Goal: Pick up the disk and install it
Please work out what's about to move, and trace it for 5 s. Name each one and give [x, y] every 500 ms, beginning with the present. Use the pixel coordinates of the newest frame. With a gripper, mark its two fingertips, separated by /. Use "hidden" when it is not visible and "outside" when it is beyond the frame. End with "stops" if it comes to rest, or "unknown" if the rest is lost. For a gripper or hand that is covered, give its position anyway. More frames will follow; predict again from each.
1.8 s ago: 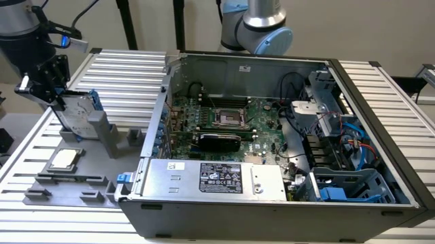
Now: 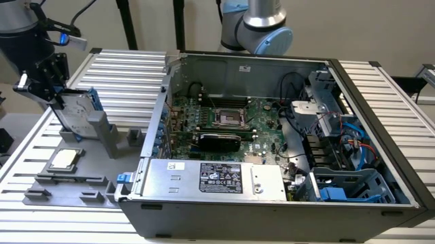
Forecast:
hard disk in blue caddy: [84, 115] [81, 110] [78, 104] [75, 97] [73, 88] [75, 81] [78, 75] [86, 66] [94, 58] [101, 50] [111, 45]
gripper: [65, 100]/[60, 107] [62, 96]/[57, 102] [58, 88]/[52, 94] [53, 79]/[47, 86] [49, 70]/[43, 76] [51, 62]/[44, 69] [58, 55]/[52, 62] [67, 48]/[61, 54] [75, 39]/[69, 45] [83, 29]/[77, 35] [91, 19]/[85, 26]

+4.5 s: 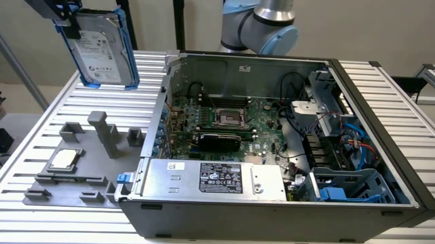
hard disk in blue caddy: [101, 50] [111, 45] [122, 39] [132, 34] [142, 30] [155, 34] [167, 37] [177, 41] [185, 47] [195, 53] [209, 60]
gripper: [83, 29]/[77, 35] [91, 19]/[85, 26] [100, 9]/[95, 16] [111, 5]/[106, 12] [124, 6]/[120, 13] [137, 9]/[134, 16] [151, 12]/[148, 20] [161, 16]/[158, 24] [167, 22]/[164, 30] [176, 28]/[174, 37] [191, 35]/[190, 44]

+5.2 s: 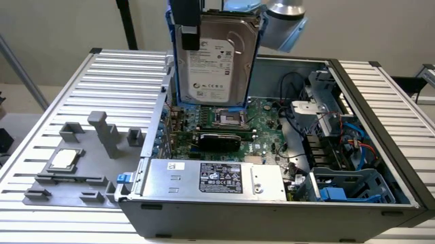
hard disk in blue caddy: [215, 62] [233, 68] [251, 74] [268, 79] [286, 85] [304, 91] [322, 97] [338, 104] [350, 112] [363, 120] [375, 129]
gripper: [198, 38]/[197, 47] [215, 44]/[214, 54] [232, 50]/[232, 60] [249, 56]/[250, 66] [266, 62]/[268, 73] [283, 68]/[286, 79] [301, 75]/[305, 86] [318, 81]/[323, 93] [337, 88]/[343, 101] [354, 96]/[361, 109] [371, 104]/[379, 118]

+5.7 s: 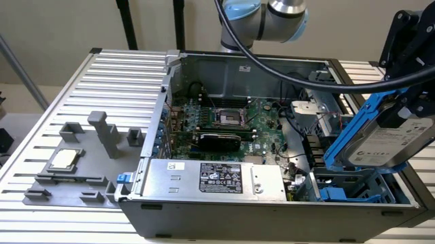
hard disk in blue caddy: [383, 134] [383, 134] [383, 134] [383, 134] [380, 137] [376, 140] [374, 143] [374, 146] [373, 148] [373, 150] [372, 152]
gripper: [378, 107]/[387, 122] [378, 108]/[387, 122] [378, 108]/[387, 122] [378, 108]/[387, 122] [376, 110]/[384, 124] [371, 115]/[379, 129] [368, 119]/[376, 133] [368, 123]/[377, 137] [368, 126]/[376, 141] stops

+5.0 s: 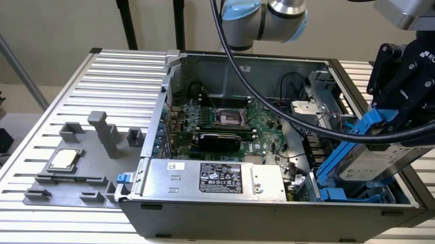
hard disk in blue caddy: [372, 152] [371, 153] [369, 155] [368, 156] [366, 157] [365, 157] [364, 158] [357, 165] [347, 177] [337, 188] [333, 192]
gripper: [367, 130]/[375, 144] [366, 131]/[374, 146] [364, 133]/[372, 148] [363, 135]/[370, 149] [361, 136]/[368, 150] [359, 136]/[366, 150] [357, 137]/[364, 150] [356, 137]/[363, 150] [355, 137]/[362, 151] [354, 136]/[362, 153] [358, 136]/[367, 154]

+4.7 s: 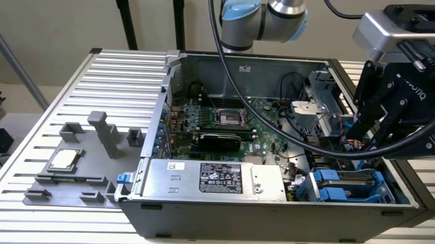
gripper: [353, 136]/[362, 154] [362, 136]/[372, 155] [365, 136]/[374, 155] [365, 136]/[375, 155] [365, 136]/[375, 155] [367, 137]/[377, 155] [373, 141]/[383, 159] [377, 145]/[387, 163] [375, 149]/[385, 166] [371, 151]/[381, 168] [365, 151]/[374, 168]

